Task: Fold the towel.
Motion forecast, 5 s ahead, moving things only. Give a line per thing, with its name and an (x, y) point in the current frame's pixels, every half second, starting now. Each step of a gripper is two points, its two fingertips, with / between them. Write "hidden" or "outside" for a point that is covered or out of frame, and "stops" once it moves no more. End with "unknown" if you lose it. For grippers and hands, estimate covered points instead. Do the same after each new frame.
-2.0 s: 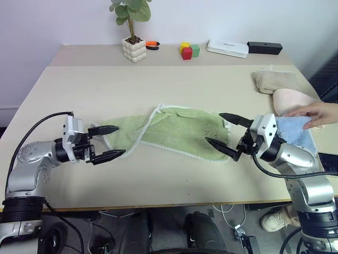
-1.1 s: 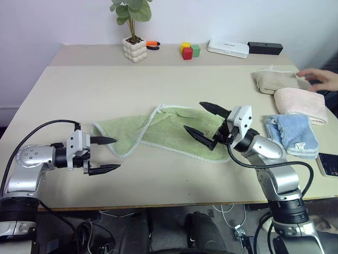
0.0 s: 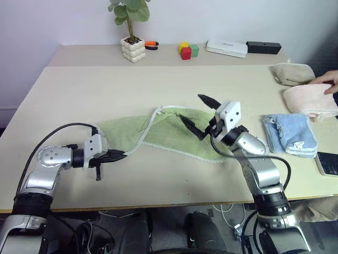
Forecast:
green towel: (168, 133) (169, 132) (169, 132) (169, 132) (170, 130) (156, 101) (149, 84) (150, 111) (156, 116) (157, 117) (154, 124)
left gripper: (126, 152)/(127, 156) (112, 142)/(114, 144) (114, 143)/(116, 146) (117, 144)/(119, 146) (114, 133)/(116, 135) (90, 76)/(92, 78) (79, 66)/(80, 69) (87, 107)/(89, 110) (88, 115)/(90, 118) (90, 120)/(92, 123) (85, 136)/(87, 139)
right gripper: (198, 95)/(179, 115) (230, 101)/(214, 102) (224, 105)/(213, 108) (216, 111)/(211, 114) (213, 108)/(211, 110) (214, 69)/(212, 71) (214, 67)/(211, 69) (206, 104)/(202, 113) (211, 115)/(204, 137) (206, 133)/(203, 142) (216, 144)/(215, 148)

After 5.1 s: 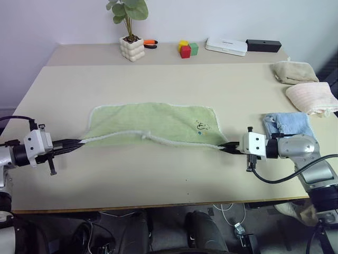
green towel: (154, 125) (153, 135) (154, 139) (154, 136) (155, 134) stops
left gripper: (83, 140)/(85, 143) (79, 148)/(81, 152) (79, 143)/(80, 147) (80, 124)/(82, 128) (84, 120)/(86, 123) (87, 116)/(89, 119) (86, 109)/(89, 111) (77, 94)/(80, 96) (89, 90)/(91, 91) (98, 105)/(99, 106) (102, 112)/(106, 115)
right gripper: (219, 146)/(219, 149) (225, 154)/(225, 157) (226, 151)/(226, 154) (224, 131)/(223, 134) (222, 124)/(221, 127) (220, 117)/(219, 120) (217, 109)/(217, 112) (215, 95)/(213, 98) (199, 97)/(197, 99) (208, 108)/(206, 110) (221, 113)/(216, 114)

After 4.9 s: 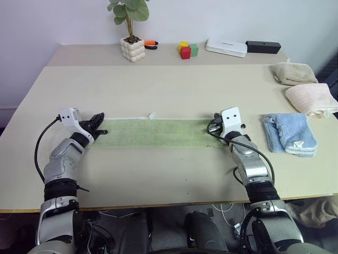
green towel: (156, 132) (156, 132) (156, 132) (156, 132) (156, 132) (156, 132) (168, 135) (165, 135) (159, 135) (152, 135) (152, 135)
left gripper: (102, 113)/(104, 114) (102, 109)/(114, 119) (114, 111)/(121, 128) (116, 112)/(120, 132) (114, 116)/(118, 136) (111, 115)/(117, 136) (105, 112)/(111, 132) (103, 112)/(109, 132) (100, 116)/(107, 136) (98, 119)/(104, 140) (99, 120)/(105, 140)
right gripper: (216, 113)/(214, 115) (239, 111)/(224, 108) (235, 131)/(233, 136) (227, 137)/(232, 150) (221, 138)/(224, 146) (219, 138)/(220, 141) (232, 134)/(233, 137) (216, 125)/(217, 128) (191, 132)/(190, 135) (166, 139)/(164, 142) (164, 138)/(149, 151)

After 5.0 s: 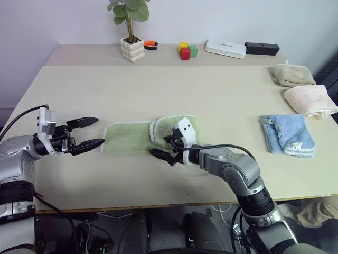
green towel: (152, 135) (152, 135) (152, 135) (152, 135) (152, 135) (152, 135) (152, 135) (154, 135) (156, 135) (169, 133) (181, 129)
left gripper: (99, 120)/(105, 140) (127, 106)/(135, 124) (151, 107)/(160, 126) (144, 114)/(147, 127) (135, 120)/(132, 127) (117, 119)/(116, 124) (107, 142)/(104, 156) (116, 141)/(116, 147) (116, 137)/(115, 141) (155, 131)/(155, 133) (195, 130)/(196, 132)
right gripper: (164, 138)/(149, 151) (179, 107)/(171, 116) (178, 119)/(176, 121) (179, 119)/(175, 127) (183, 116)/(176, 132) (186, 113)/(176, 136) (181, 114)/(171, 138) (183, 112)/(171, 134) (186, 112)/(174, 134) (207, 115)/(194, 135) (230, 121)/(214, 139)

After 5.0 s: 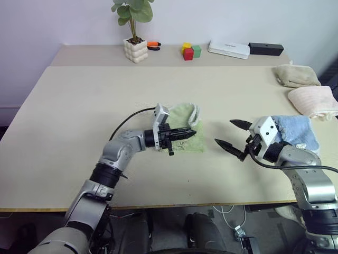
green towel: (181, 129) (184, 132) (182, 133) (182, 133) (182, 133) (182, 133) (177, 133) (177, 133) (185, 132) (187, 127) (136, 108)
left gripper: (195, 130)/(196, 132) (198, 138)/(203, 147) (190, 116)/(198, 132) (178, 113)/(180, 114) (178, 120)/(180, 121) (170, 115)/(181, 119) (154, 106)/(167, 108) (156, 132)/(152, 135) (174, 132)/(170, 136) (177, 127)/(174, 131) (128, 112)/(127, 115)
right gripper: (230, 121)/(214, 139) (233, 116)/(217, 135) (218, 94)/(199, 110) (191, 103)/(189, 105) (194, 120)/(192, 121) (200, 117)/(192, 119) (215, 111)/(196, 112) (213, 111)/(194, 113) (212, 111)/(192, 113) (220, 104)/(201, 106) (206, 108)/(193, 121)

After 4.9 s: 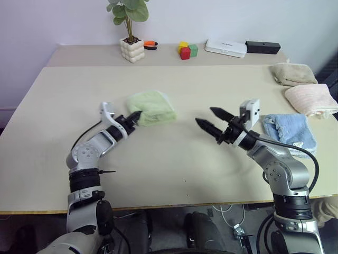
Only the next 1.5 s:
green towel: (151, 108) (77, 110) (74, 115) (79, 114)
left gripper: (142, 111)/(140, 114) (72, 117)/(73, 120) (74, 124)/(75, 128) (103, 117)/(101, 126)
right gripper: (210, 108)/(195, 119) (194, 109)/(184, 132) (192, 112)/(184, 137) (193, 112)/(184, 135)

